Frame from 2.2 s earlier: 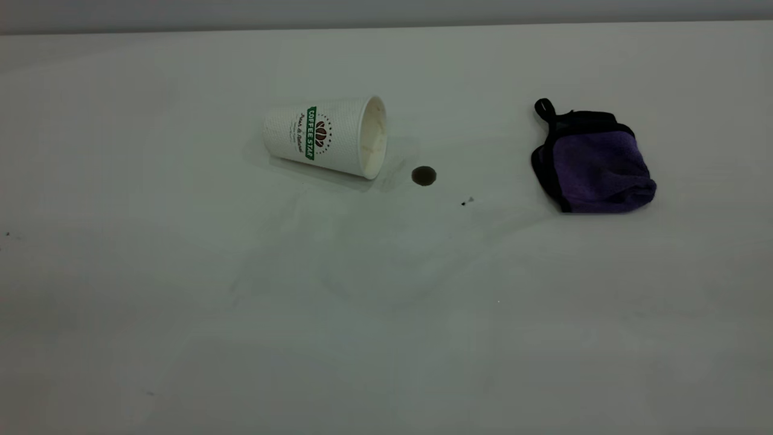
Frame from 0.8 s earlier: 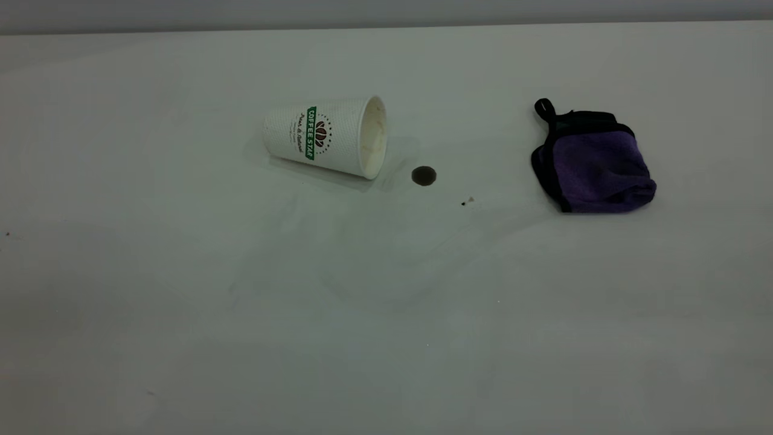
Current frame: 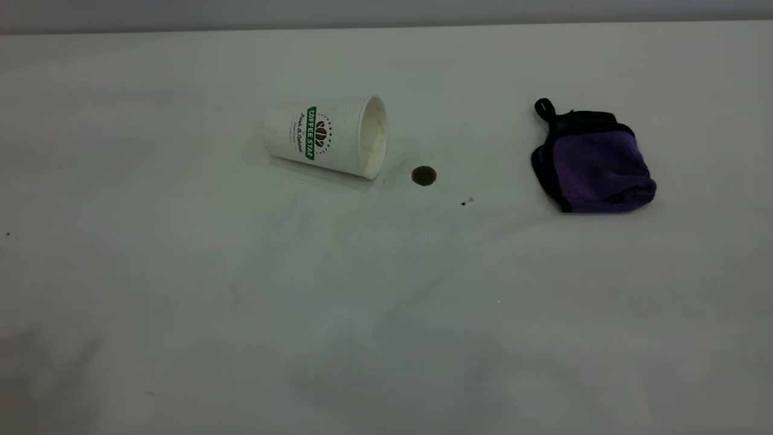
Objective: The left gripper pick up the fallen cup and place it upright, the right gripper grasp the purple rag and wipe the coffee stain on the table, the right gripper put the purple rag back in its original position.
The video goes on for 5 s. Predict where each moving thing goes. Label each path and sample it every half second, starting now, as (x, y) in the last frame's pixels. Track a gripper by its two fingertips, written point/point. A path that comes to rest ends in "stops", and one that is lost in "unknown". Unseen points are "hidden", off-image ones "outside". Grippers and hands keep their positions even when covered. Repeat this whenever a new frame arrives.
white paper coffee cup: (327, 137) (327, 137) (327, 137) (327, 137) (324, 136) (317, 136) (310, 135) (280, 114) (261, 116) (265, 127) (265, 131)
robot's left gripper: outside outside (285, 42)/(340, 65) (354, 78)/(402, 99) (339, 90)/(383, 114) (324, 88)/(367, 114) (306, 108)/(333, 126) (248, 78)/(248, 78) (229, 99)/(229, 99) (235, 110)/(235, 110) (231, 109)/(241, 110)

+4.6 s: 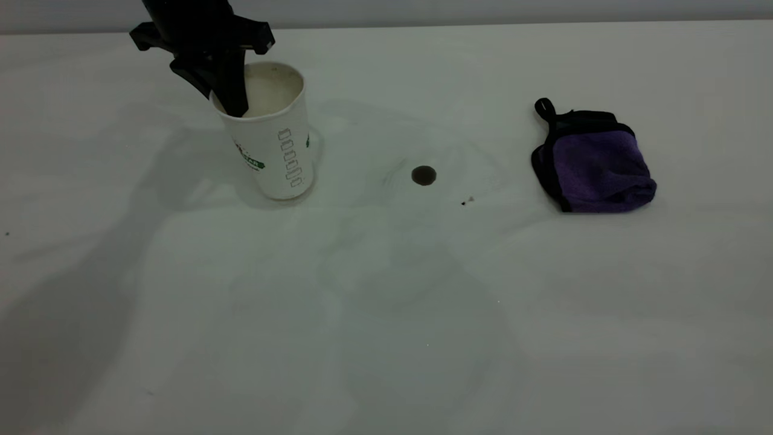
robot's left gripper: (235, 111)/(236, 111) (230, 109)/(242, 110) (220, 95)/(245, 98) outside outside outside outside outside outside outside outside

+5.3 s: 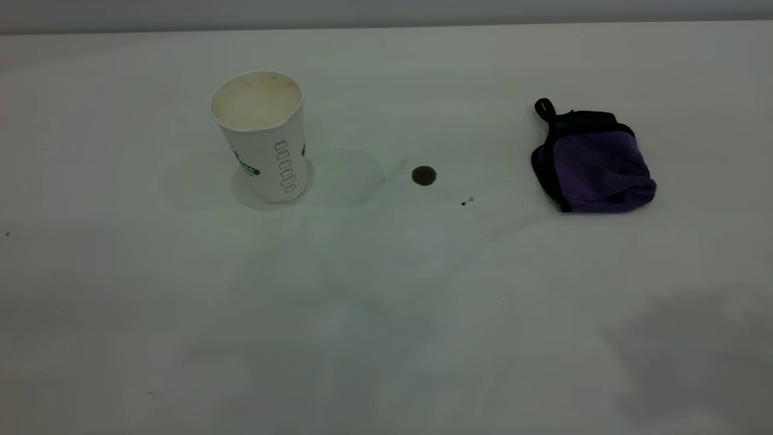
purple rag with black trim: (592, 163) (592, 163) (592, 163) (584, 162) (568, 160) (482, 158) (409, 186) (414, 206) (491, 177) (567, 172) (621, 167)
robot's right gripper: outside (632, 84)/(682, 79) (609, 145)/(655, 138) (586, 157)/(627, 148) (588, 166)/(594, 164) (487, 156)/(490, 154) (414, 179)/(417, 177) (399, 216)/(403, 215) (532, 175)/(536, 174) (626, 173)/(631, 173) (631, 145)/(659, 144)

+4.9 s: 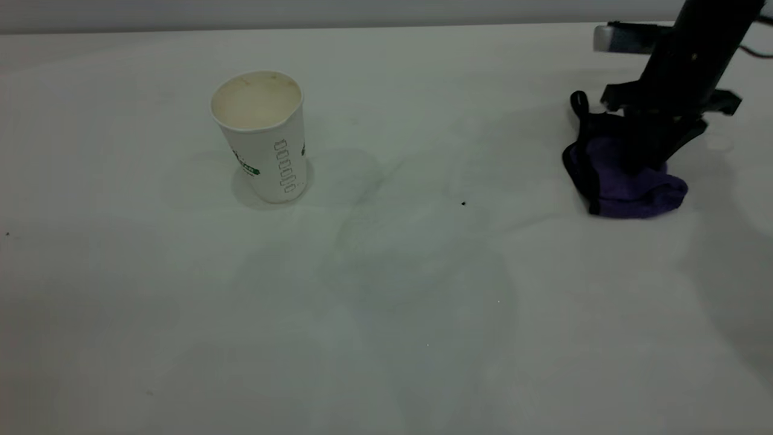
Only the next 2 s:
robot's right gripper: (628, 162)/(646, 162) (651, 45)/(691, 49) outside outside outside

